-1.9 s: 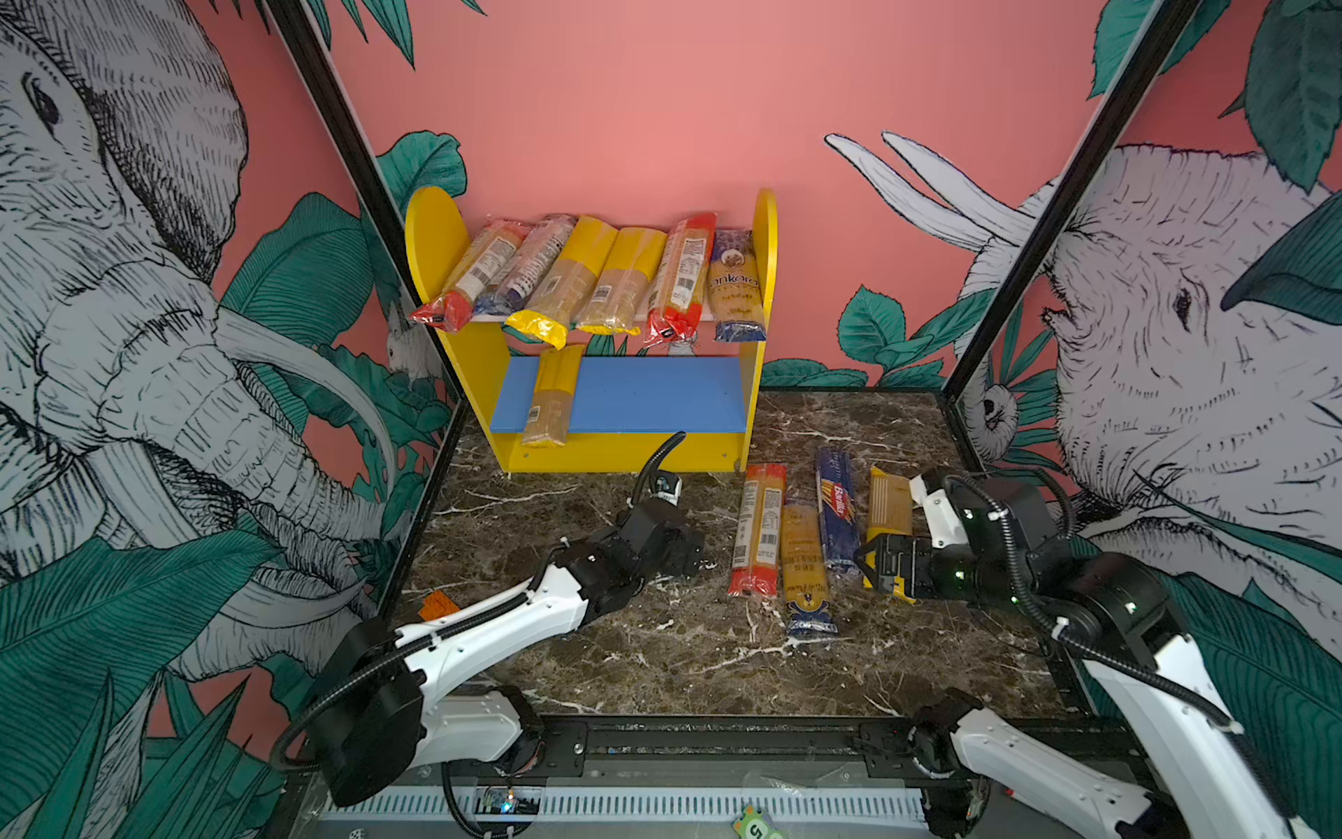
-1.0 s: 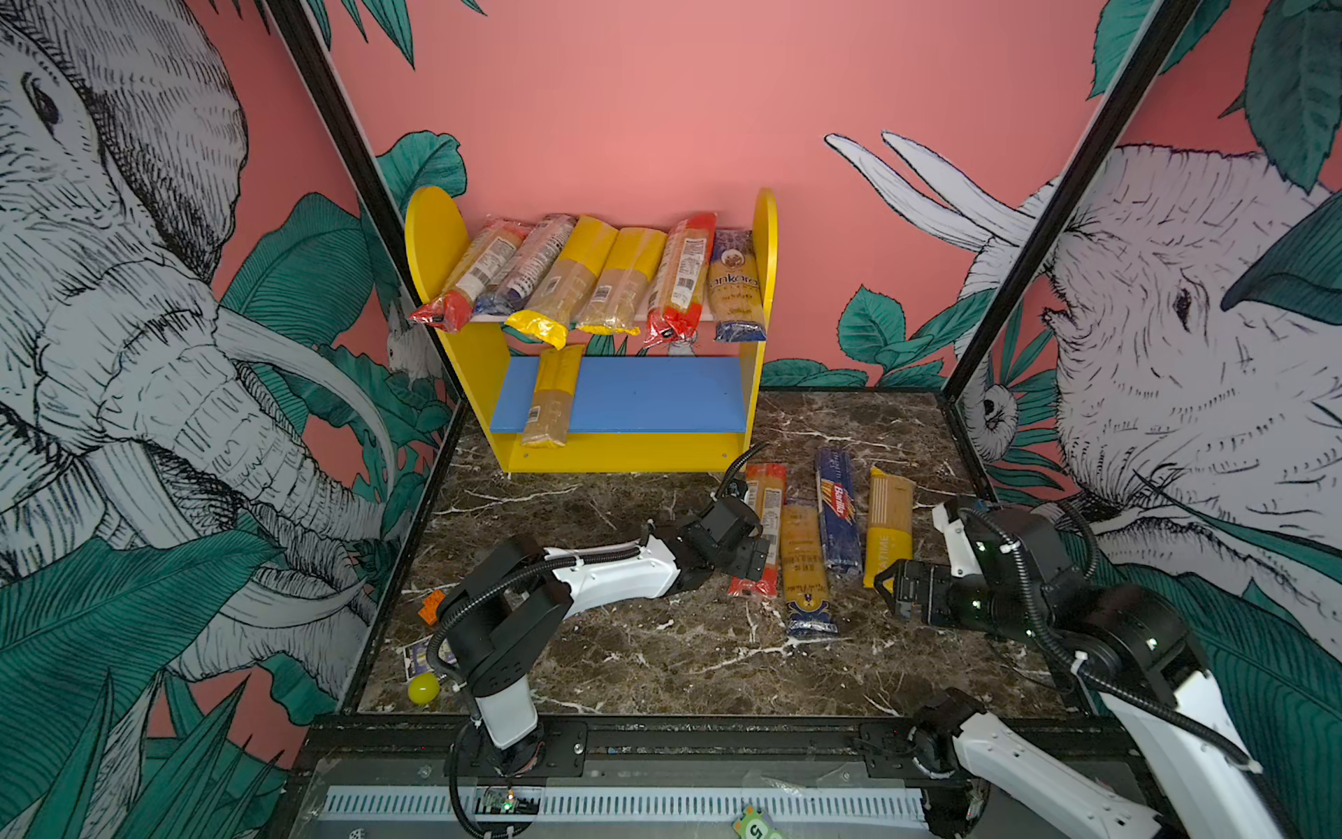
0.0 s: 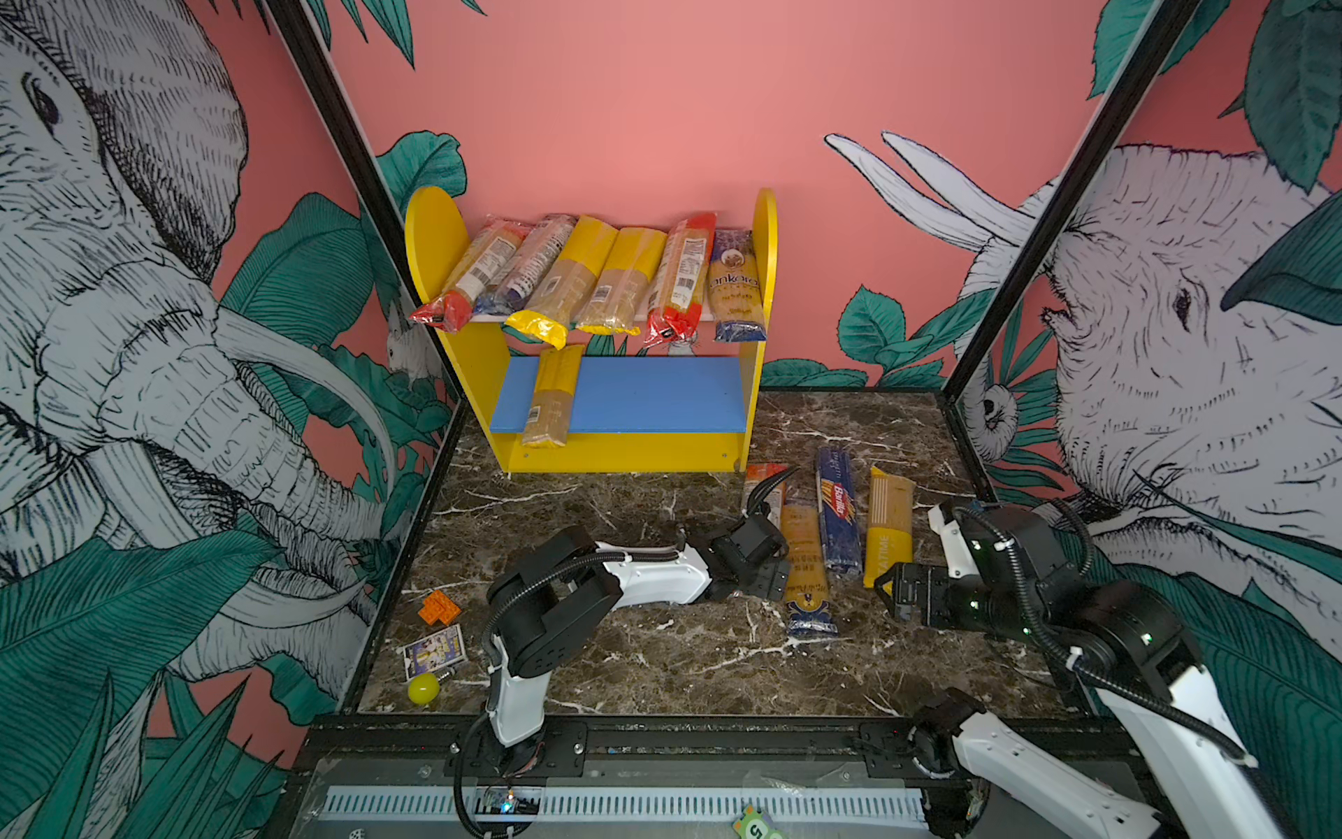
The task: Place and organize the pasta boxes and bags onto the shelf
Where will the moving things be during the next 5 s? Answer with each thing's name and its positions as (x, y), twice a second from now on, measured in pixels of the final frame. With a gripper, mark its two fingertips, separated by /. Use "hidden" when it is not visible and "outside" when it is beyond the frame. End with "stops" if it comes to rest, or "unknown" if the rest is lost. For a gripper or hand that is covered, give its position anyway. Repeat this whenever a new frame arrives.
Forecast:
red spaghetti bag: (759, 531) (750, 532) (724, 535) (697, 536) (651, 482) (604, 429) (598, 406) (598, 392) stops
robot's left gripper: (739, 555)/(786, 570) (748, 561)/(771, 567) (742, 571)/(749, 574) (682, 573)/(691, 576) (606, 513)/(615, 514) (589, 459)/(598, 460) (587, 424)/(595, 424) (571, 410)/(602, 410) (572, 420)/(608, 420) (594, 439)/(633, 441) (682, 501)/(721, 511)
robot's right gripper: (874, 582)/(930, 590) (875, 586)/(932, 593) (849, 568)/(904, 573) (810, 530)/(860, 534) (779, 499)/(826, 502) (764, 478)/(811, 481) (758, 461)/(806, 467) (754, 454)/(802, 461) (762, 463)/(810, 471) (790, 495)/(839, 501) (844, 553)/(897, 556)

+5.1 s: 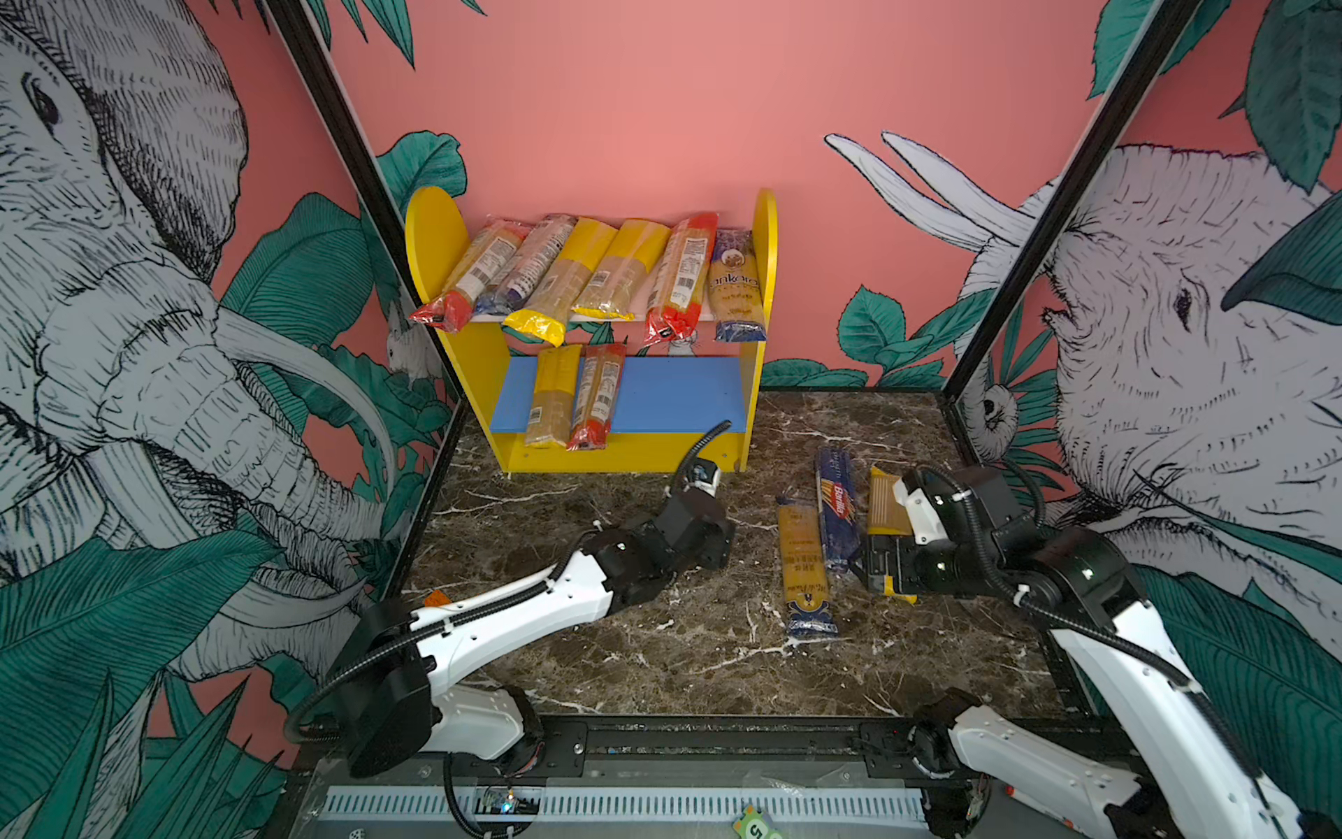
tan spaghetti bag with navy ends: (803, 564) (803, 564) (803, 564) (803, 564) (803, 563) (774, 568) (731, 565) (673, 514) (622, 460) (630, 426) (636, 403)
robot's left gripper: (697, 514)/(737, 526) (784, 590)/(838, 614) (791, 606)/(845, 623) (788, 608)/(842, 619) (797, 609)/(819, 611) (772, 613)/(788, 615) (720, 617)/(736, 621) (661, 575)/(679, 577) (607, 516)/(625, 517) (617, 460)/(633, 460) (627, 428)/(642, 427)
robot's right gripper: (850, 561)/(904, 564) (896, 621)/(951, 620) (913, 645)/(970, 641) (915, 645)/(971, 641) (914, 645)/(971, 641) (903, 633)/(959, 630) (878, 603)/(932, 601) (846, 577)/(898, 577) (831, 555)/(883, 558) (815, 522)/(866, 531) (812, 496)/(864, 508)

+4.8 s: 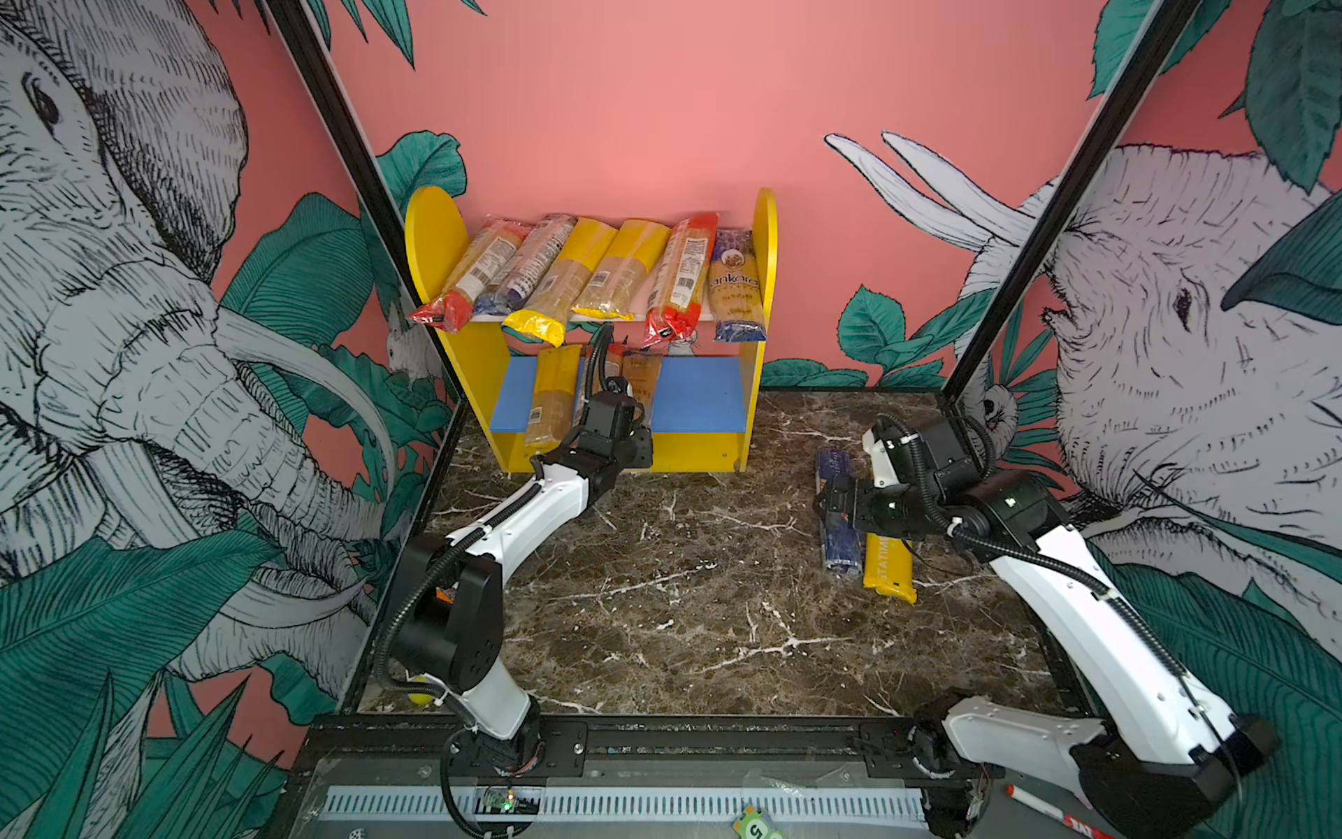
red spaghetti bag: (595, 394) (595, 394) (595, 394) (589, 394) (577, 394) (562, 394) stops
tan spaghetti bag with navy ends: (637, 405) (633, 399) (633, 399) (627, 399) (614, 401) (600, 401) (606, 401) (615, 401) stops
yellow spaghetti bag: (551, 392) (551, 392) (551, 392) (546, 393) (534, 396) (516, 401) stops
robot's left gripper: (627, 432)/(642, 432) (622, 422)/(638, 420) (622, 416)/(634, 415) (613, 425)/(626, 424) (591, 426)/(604, 424) (569, 430)/(603, 423) (599, 435)/(639, 431) (604, 453)/(649, 453) (564, 498)/(621, 508) (555, 531)/(612, 542) (575, 528)/(629, 541)
robot's right gripper: (814, 501)/(866, 513) (803, 483)/(855, 495) (796, 475)/(849, 485) (794, 476)/(846, 486) (794, 476)/(846, 486) (793, 470)/(845, 480) (798, 487)/(851, 495) (811, 528)/(864, 536) (807, 548)/(858, 557) (808, 542)/(856, 550) (815, 548)/(845, 554)

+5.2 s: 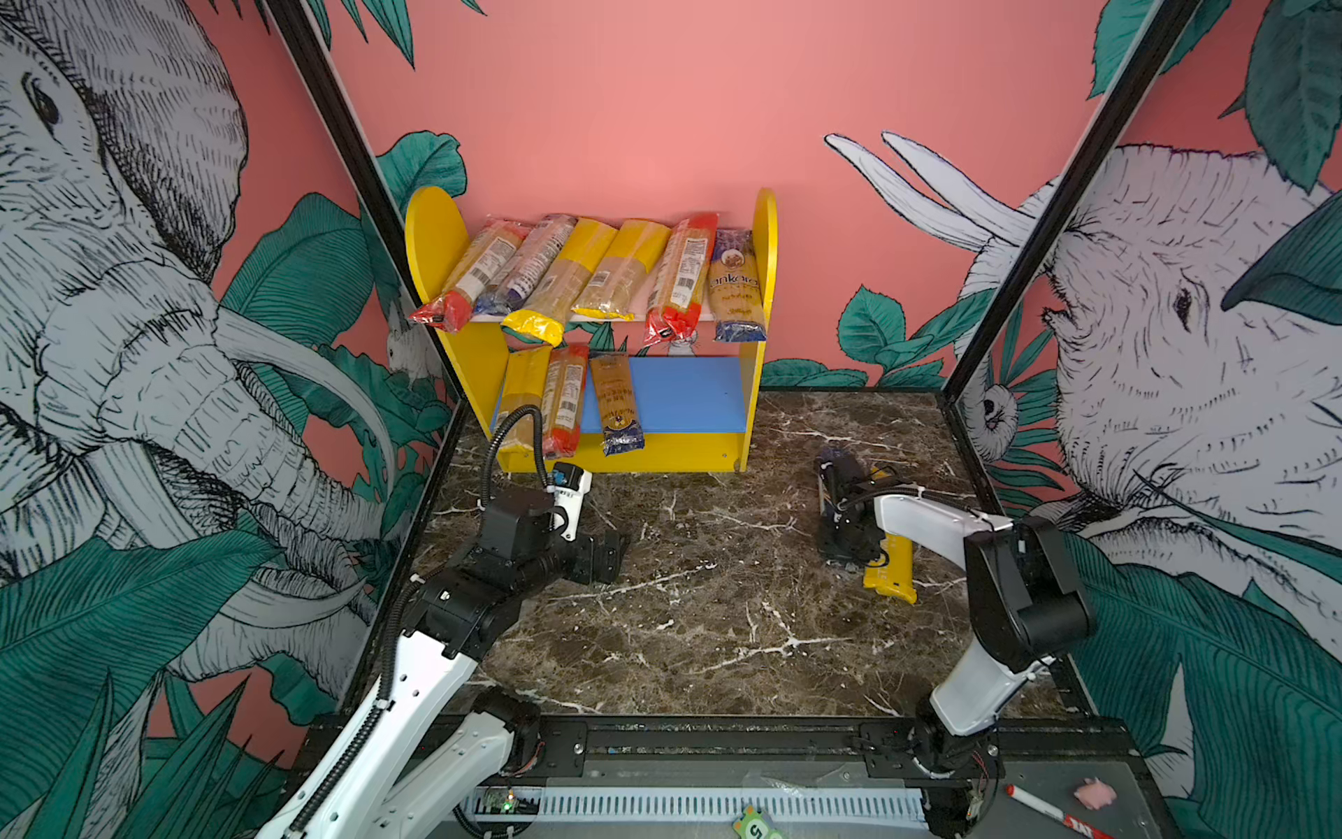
blue Barilla pasta pack: (839, 510) (840, 524) (830, 529) (789, 509) (746, 487) (693, 437) (666, 408) (657, 402) stops
robot's left gripper: (581, 525)/(634, 537) (585, 508)/(638, 520) (591, 496)/(645, 505) (607, 496)/(660, 505) (589, 493)/(643, 505) (564, 479)/(620, 489) (557, 474)/(615, 484) (554, 473)/(611, 485) (564, 468)/(620, 483) (632, 468)/(682, 491) (724, 468)/(769, 501)
robot's right gripper: (821, 548)/(837, 552) (820, 569)/(835, 573) (829, 582)/(845, 587) (804, 575)/(820, 577) (748, 539)/(763, 539) (693, 484)/(709, 484) (658, 445)/(673, 446) (647, 428)/(671, 429) (649, 441)/(694, 441) (709, 476)/(757, 472) (823, 543)/(875, 557)

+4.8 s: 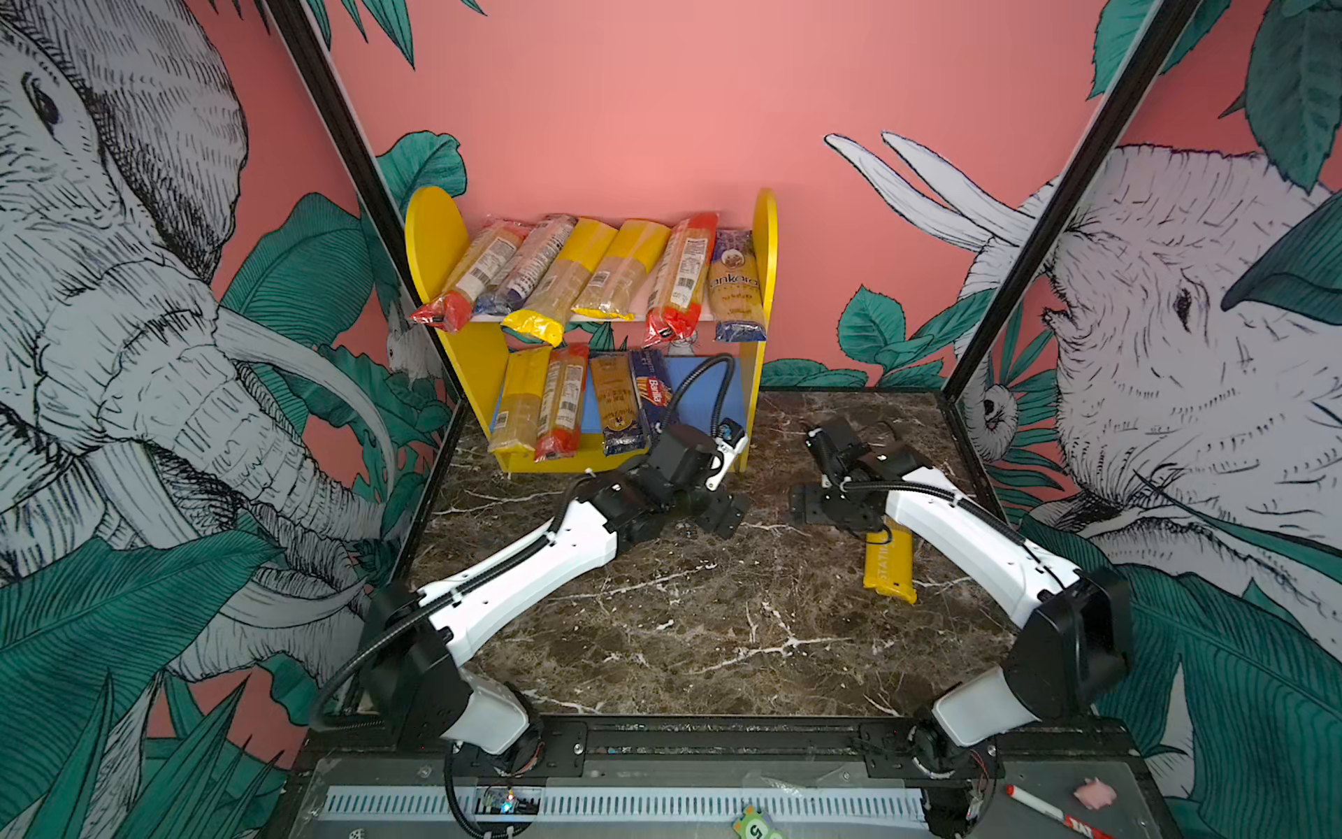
yellow spaghetti bag: (889, 533) (889, 533) (889, 533) (888, 530) (882, 528) (859, 527) (825, 513) (785, 507) (745, 502) (720, 452) (707, 407)
robot's left gripper: (706, 468)/(752, 500) (730, 459)/(775, 492) (729, 457)/(775, 490) (726, 456)/(772, 488) (708, 455)/(753, 489) (659, 466)/(711, 489) (599, 489)/(659, 498) (567, 485)/(627, 491) (548, 495)/(608, 498) (540, 494)/(601, 496) (525, 492)/(586, 491)
robot's right gripper: (791, 511)/(843, 519) (845, 562)/(896, 581) (861, 552)/(909, 575) (853, 560)/(897, 579) (866, 562)/(878, 567) (839, 564)/(851, 570) (815, 554)/(825, 560) (773, 556)/(784, 561) (743, 557)/(754, 560) (702, 484)/(713, 484) (707, 457)/(718, 455)

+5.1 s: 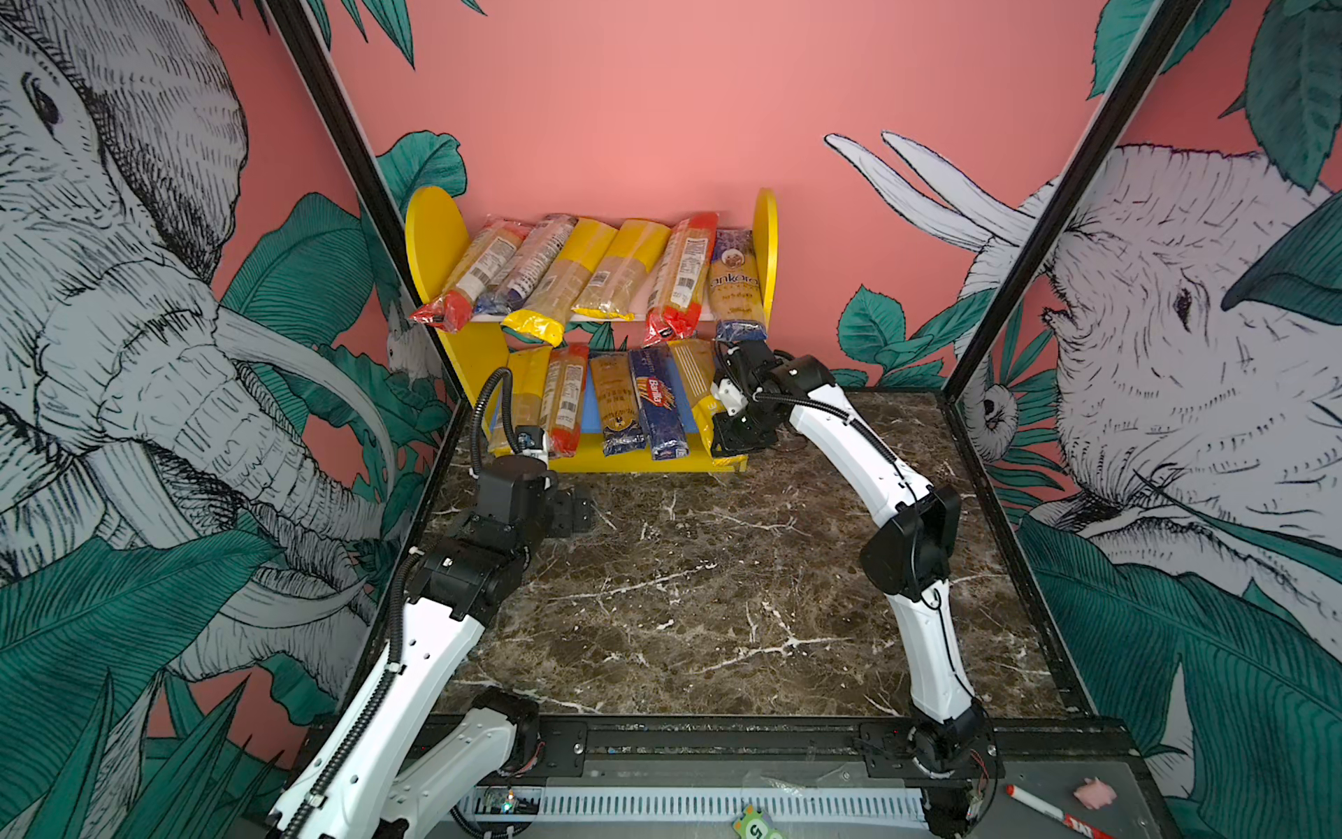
robot's left gripper: (523, 488)/(584, 486) (521, 482)/(582, 480) (514, 479)/(573, 475) (510, 485)/(570, 480) (497, 491)/(559, 487) (508, 513)/(563, 511) (510, 507)/(561, 504) (510, 505)/(560, 502) (517, 495)/(567, 495) stops
robot's right gripper: (711, 448)/(722, 447) (697, 432)/(724, 430) (691, 431)/(733, 431) (718, 462)/(761, 463) (783, 487)/(834, 483) (854, 503)/(913, 502) (883, 502)/(938, 510) (868, 502)/(918, 506) (865, 495)/(913, 497) stops

